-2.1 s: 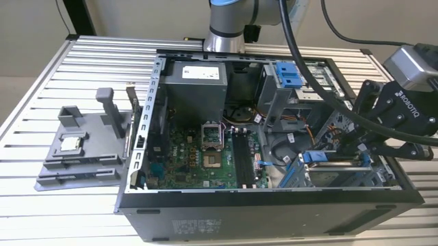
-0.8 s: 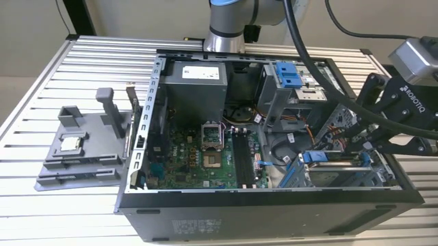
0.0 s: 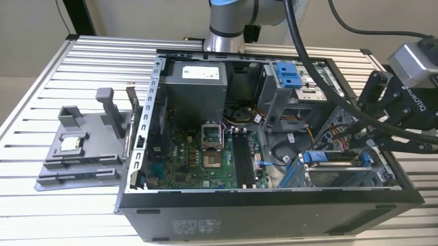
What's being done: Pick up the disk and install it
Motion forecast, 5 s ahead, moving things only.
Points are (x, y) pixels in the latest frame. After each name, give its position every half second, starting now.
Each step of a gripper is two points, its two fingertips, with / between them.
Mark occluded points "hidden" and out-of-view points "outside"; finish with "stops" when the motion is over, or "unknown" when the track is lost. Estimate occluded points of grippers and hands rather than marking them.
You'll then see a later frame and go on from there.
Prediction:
gripper: (353, 111)/(378, 157) (360, 108)/(384, 154) (365, 105)/(388, 150) (367, 100)/(390, 146) (370, 93)/(393, 139) (372, 87)/(397, 134) (373, 86)/(400, 133) (372, 87)/(400, 134) (369, 89)/(401, 135) (367, 92)/(403, 138) (366, 95)/(406, 141)

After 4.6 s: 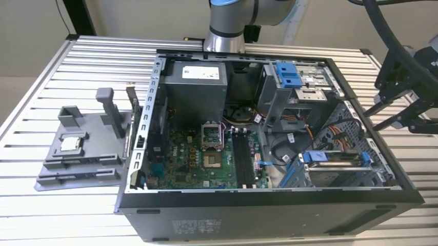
gripper: (367, 93)/(404, 139) (366, 96)/(406, 141) (364, 98)/(407, 142) (363, 99)/(409, 143) (363, 101)/(409, 144) (366, 103)/(415, 144) (368, 105)/(418, 146) (368, 107)/(419, 147) (367, 108)/(420, 149) (363, 110)/(416, 149) (358, 111)/(411, 150)

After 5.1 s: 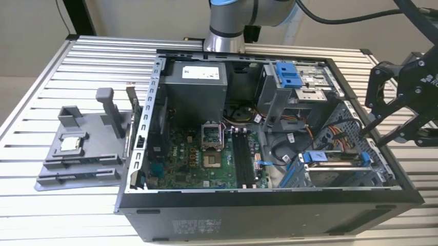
gripper: (357, 112)/(410, 151) (355, 114)/(409, 152) (353, 117)/(408, 152) (353, 120)/(409, 152) (352, 123)/(408, 153) (345, 125)/(400, 154) (343, 120)/(398, 147) (343, 121)/(399, 146) (341, 121)/(396, 144) stops

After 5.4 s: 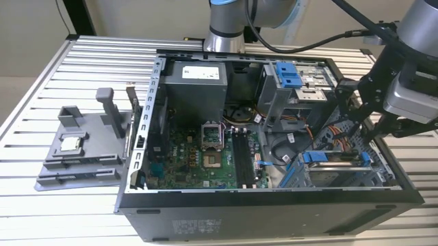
gripper: (339, 121)/(395, 140) (339, 120)/(395, 138) (362, 133)/(362, 133) (362, 133)/(362, 133) (359, 133)/(359, 133) (358, 134)/(358, 134) stops

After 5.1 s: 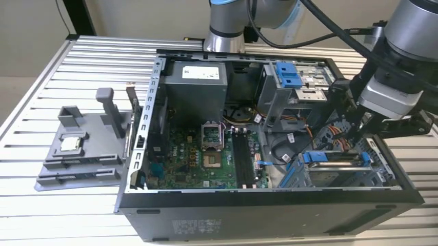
gripper: (356, 136)/(356, 136) (356, 137)/(356, 137) (356, 138)/(356, 138) (356, 138)/(356, 138) (351, 139)/(351, 139) (344, 139)/(344, 139) (342, 140)/(342, 140) (342, 140)/(342, 140) (341, 143)/(341, 143) (337, 144)/(337, 144) (339, 148)/(339, 148)

